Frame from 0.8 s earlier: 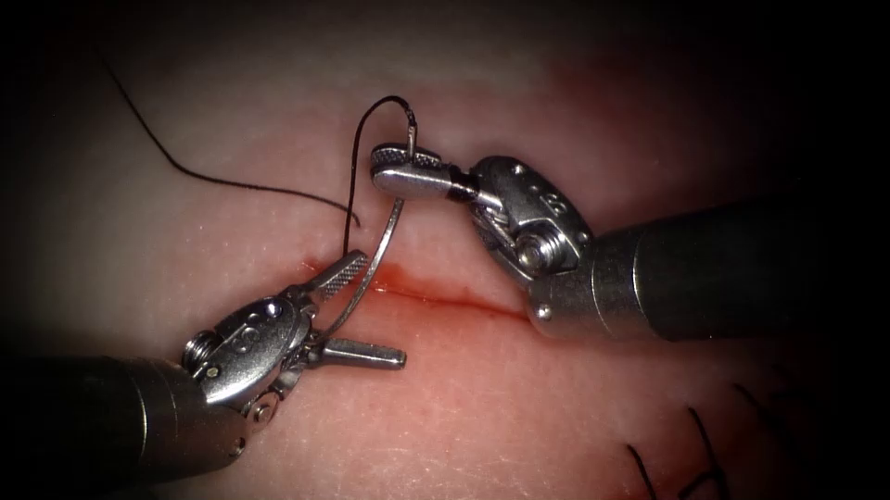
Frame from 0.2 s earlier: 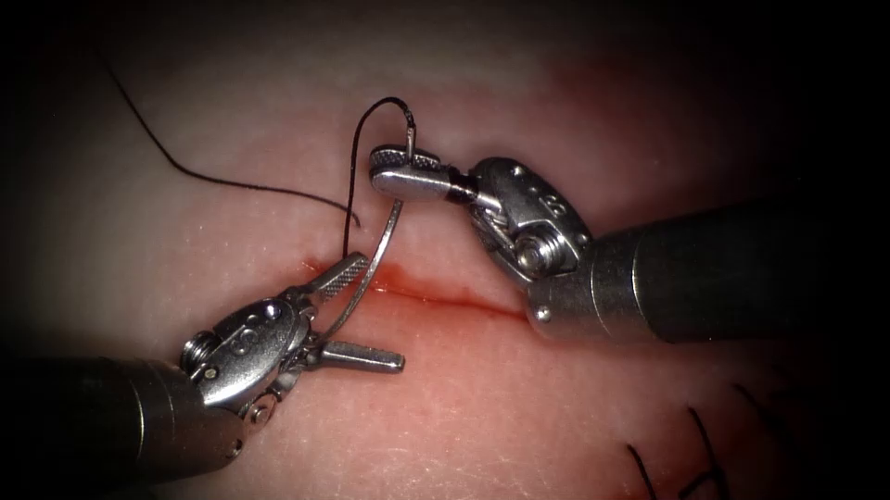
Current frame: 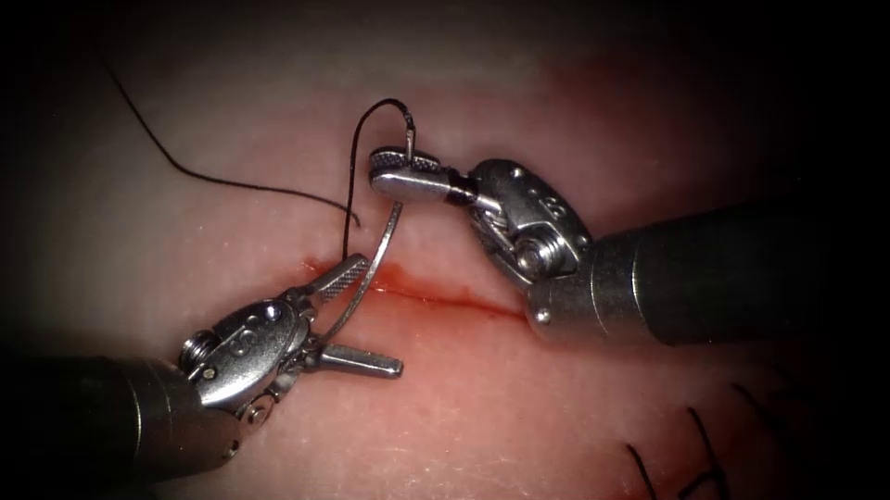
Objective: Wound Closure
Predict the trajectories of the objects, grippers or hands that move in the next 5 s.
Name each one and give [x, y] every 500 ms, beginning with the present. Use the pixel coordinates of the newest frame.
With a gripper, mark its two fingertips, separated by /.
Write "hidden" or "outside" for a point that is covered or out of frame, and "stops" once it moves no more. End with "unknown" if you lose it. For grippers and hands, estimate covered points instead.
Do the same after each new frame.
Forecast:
curved suture needle: [371, 268] [364, 271] [356, 278] [337, 288] [327, 295] [327, 297] stops
left gripper: [364, 260]/[400, 369] [358, 255]/[387, 384] [354, 255]/[362, 399] [329, 245]/[325, 384] [275, 230]/[261, 376] [235, 181]/[232, 298] [249, 214]/[227, 331] [293, 250]/[260, 372] [324, 262]/[297, 373] [337, 290]/[318, 367] [345, 325]/[334, 359]
right gripper: [371, 160]/[373, 179] [364, 163]/[366, 182] [361, 175]/[362, 194] [350, 206]/[351, 226] [344, 222]/[345, 243] [343, 224]/[345, 244] stops

